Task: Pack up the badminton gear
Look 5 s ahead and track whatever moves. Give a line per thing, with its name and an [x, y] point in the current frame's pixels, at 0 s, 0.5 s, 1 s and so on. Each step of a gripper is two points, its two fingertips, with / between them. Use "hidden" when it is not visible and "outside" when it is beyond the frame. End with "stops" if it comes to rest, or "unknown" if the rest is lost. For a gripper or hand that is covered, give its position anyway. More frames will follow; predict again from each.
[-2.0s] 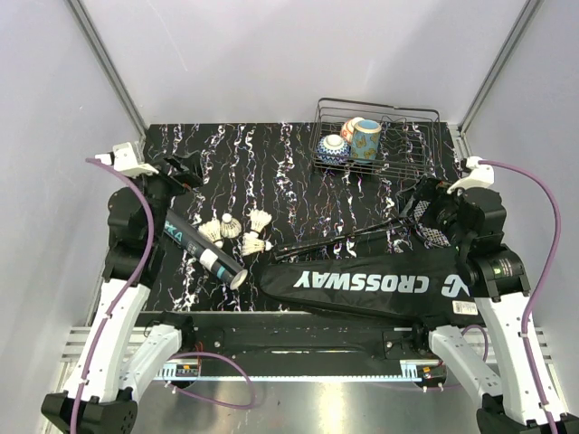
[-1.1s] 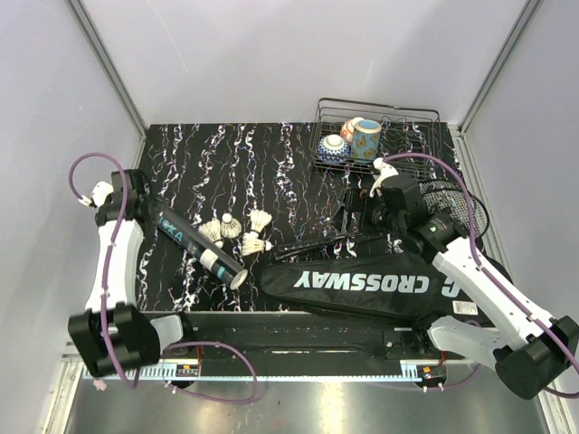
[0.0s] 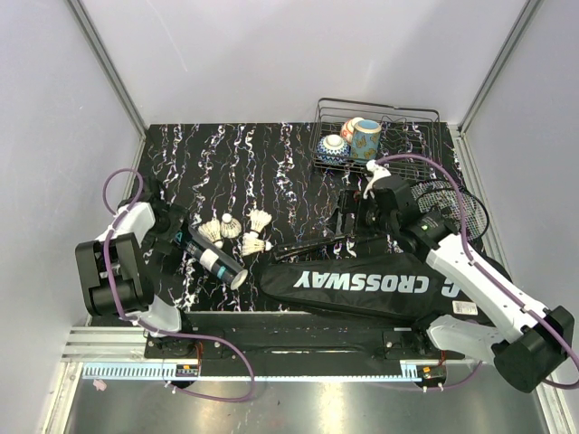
black shuttlecock tube: [202, 248] [198, 239] [201, 188] [246, 203] [253, 206] [259, 212] [270, 223] [287, 232] [301, 232] [307, 234] [325, 241]
clear plastic tube lid: [239, 279] [223, 244] [173, 115] [239, 134] [242, 136] [239, 141] [234, 155] [243, 163] [257, 166] [263, 167] [279, 176]
robot's left gripper: [176, 249]/[187, 224] [155, 241]/[165, 220] [207, 180]/[227, 180] [242, 194]/[255, 204] [250, 197]/[259, 209] [251, 196]/[260, 207] [256, 196]/[266, 206] [280, 195]/[287, 202] [291, 196]/[300, 202] [295, 198]/[304, 203] [259, 196]/[280, 209]
robot's right gripper: [326, 225]/[353, 225] [279, 248]/[306, 242] [264, 246]/[287, 235] [254, 242]/[273, 233] [243, 240]/[265, 226] [246, 230]/[266, 217] [265, 243]/[284, 228] [287, 254]/[306, 236] [286, 241]/[311, 222] [289, 238]/[313, 218] [317, 245]/[337, 228]

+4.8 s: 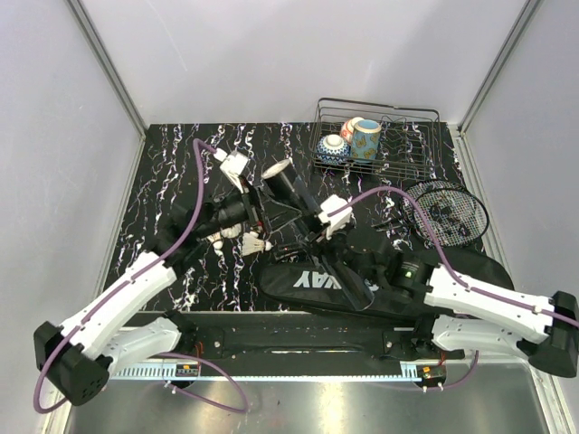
black shuttlecock tube: [319, 235] [337, 252] [340, 257] [340, 260] [339, 258] [339, 253] [342, 253] [346, 252] [350, 247] [353, 243] [354, 249]
clear plastic tube lid: [276, 168] [286, 192] [285, 202] [282, 206] [281, 211] [275, 211] [267, 204] [248, 192] [208, 190] [179, 211] [175, 210]
robot's left gripper: [284, 201]/[300, 211] [246, 188]/[264, 202] [274, 209]/[282, 216] [280, 213]/[287, 221] [284, 217]/[284, 217] [287, 228]/[287, 228] [287, 226]/[287, 226] [252, 203]/[252, 203] [210, 190]/[210, 190] [186, 204]/[186, 204] [161, 207]/[182, 195]
robot's right gripper: [302, 241]/[322, 224] [326, 257]/[345, 238] [323, 264]/[339, 244] [321, 267]/[337, 246] [322, 267]/[337, 245] [309, 254]/[332, 229] [301, 243]/[317, 220] [316, 240]/[334, 219] [322, 234]/[343, 215] stops

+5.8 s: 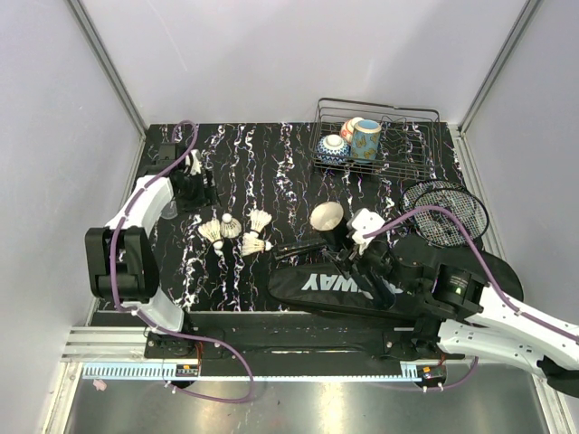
black shuttlecock tube: [356, 258] [358, 258] [358, 258] [355, 256] [350, 252] [342, 247] [340, 240] [351, 242] [359, 245] stops
white shuttlecock: [212, 232] [211, 236] [209, 242] [227, 213] [272, 188] [289, 194] [301, 194] [316, 198] [326, 200] [324, 201] [320, 203]
white shuttlecock: [255, 245] [255, 245] [255, 245] [255, 245] [255, 245] [255, 245] [255, 245] [255, 245] [255, 245] [251, 233] [246, 220]
robot's left gripper: [199, 212]/[220, 207] [208, 221]/[218, 219] [212, 230]/[213, 229] [226, 175]/[226, 175] [272, 183]/[272, 183] [287, 188]/[287, 188] [265, 165]/[286, 183] [243, 184]/[258, 182] [229, 246]/[251, 240] [247, 237]/[254, 234] [247, 213]/[247, 213]
robot's right gripper: [325, 250]/[343, 227] [327, 251]/[345, 228] [327, 252]/[345, 229] [320, 245]/[338, 223] [318, 244]/[336, 222] [309, 239]/[326, 217] [302, 232]/[320, 209] [326, 231]/[346, 209] [329, 234]/[349, 213] [327, 235]/[347, 214] [325, 236]/[345, 215]

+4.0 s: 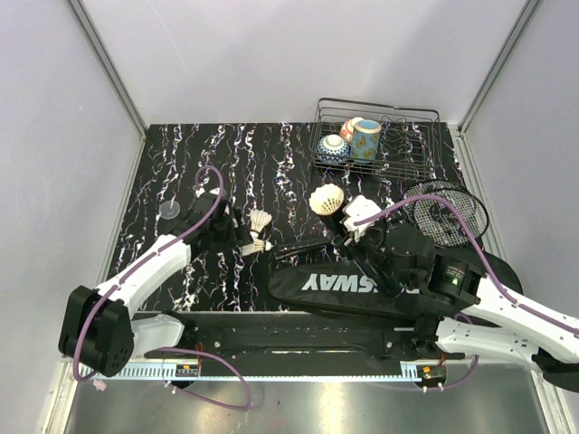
black shuttlecock tube: [359, 245] [357, 246] [355, 246] [348, 250] [343, 248] [342, 245] [347, 246] [351, 247] stops
white shuttlecock: [327, 200] [323, 201] [319, 203] [304, 209] [300, 208] hidden hidden hidden hidden hidden hidden
white shuttlecock: [255, 245] [250, 232] [247, 218] [270, 182] [293, 200] [305, 204] [314, 204] [322, 204] stops
white shuttlecock: [259, 222] [259, 222] [259, 222] [259, 222] [259, 222] [259, 222] [259, 222] [259, 222] [259, 222] [258, 217] [266, 193]
robot's left gripper: [230, 246]/[251, 240] [247, 237]/[254, 235] [248, 208]/[248, 208] [265, 177]/[265, 177] [293, 201]/[293, 201] [313, 215]/[314, 218] [278, 183]/[296, 204] [227, 185]/[250, 177] [240, 207]/[260, 196] [249, 216]/[253, 214] [247, 178]/[247, 178]
robot's right gripper: [329, 234]/[349, 213] [327, 235]/[347, 214] [325, 237]/[344, 215] [316, 243]/[333, 220] [309, 241]/[326, 218] [309, 241]/[325, 218] [317, 242]/[334, 220] [323, 237]/[342, 216] stops

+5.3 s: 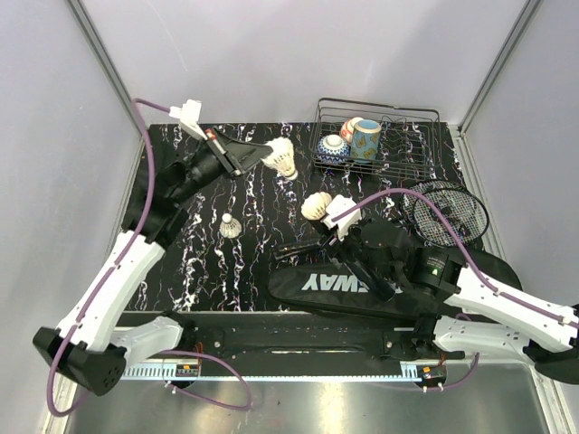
black shuttlecock tube: [351, 249] [346, 245] [346, 242] [346, 228] [346, 229] [347, 230] [348, 241] [351, 241] stops
white shuttlecock: [317, 206] [310, 203] [311, 200] [317, 191] [317, 191] hidden hidden hidden hidden hidden hidden
white shuttlecock: [281, 158] [310, 182] [303, 173] [313, 179] [311, 183] [316, 188] hidden hidden [326, 196] stops
robot's left gripper: [272, 147]/[272, 147] [303, 168]/[303, 168] [298, 158]/[298, 158] [310, 165]/[310, 165] [303, 175]/[311, 181] [315, 181]/[327, 192] [318, 203]/[333, 210] [262, 171]/[283, 181] [216, 208]/[245, 200] [217, 221]/[239, 217] [215, 220]/[222, 220]
robot's right gripper: [321, 240]/[340, 219] [316, 236]/[335, 215] [318, 230]/[337, 210] [316, 215]/[336, 193] [317, 215]/[337, 194] [318, 218]/[338, 196] [325, 230]/[343, 208] [321, 227]/[340, 205] [323, 227]/[343, 206] stops

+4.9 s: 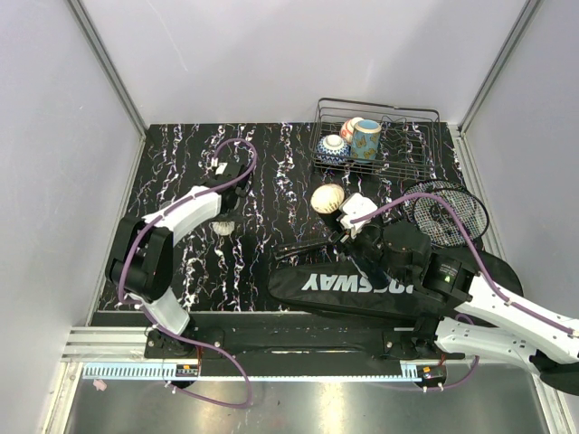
black shuttlecock tube: [354, 241] [354, 242] [355, 241] [355, 241] [353, 243] [350, 245] [346, 249] [345, 249] [345, 250] [345, 250] [349, 254]
white shuttlecock: [327, 198] [328, 198] [331, 197] [330, 198] [326, 199] [317, 203] [308, 209] hidden hidden hidden hidden
white shuttlecock: [223, 225] [223, 232] [226, 238] [227, 244] [228, 242] [241, 218] [273, 182] [285, 193] [298, 205] [308, 212] hidden
robot's left gripper: [219, 220]/[226, 219] [224, 225]/[232, 228] [239, 218]/[269, 225] [212, 230]/[237, 221] [222, 241]/[236, 232] [236, 229]/[236, 229] [270, 184]/[270, 184] [295, 210]/[295, 210] [304, 205]/[313, 222] [285, 187]/[301, 206] [318, 218]/[333, 234]
robot's right gripper: [326, 229]/[346, 209] [326, 230]/[346, 209] [326, 230]/[347, 209] [326, 230]/[346, 209] [324, 231]/[344, 211] [321, 233]/[340, 212] [319, 240]/[335, 218] [315, 241]/[331, 219] [315, 245]/[330, 222] [316, 245]/[331, 221] [320, 251]/[334, 227]

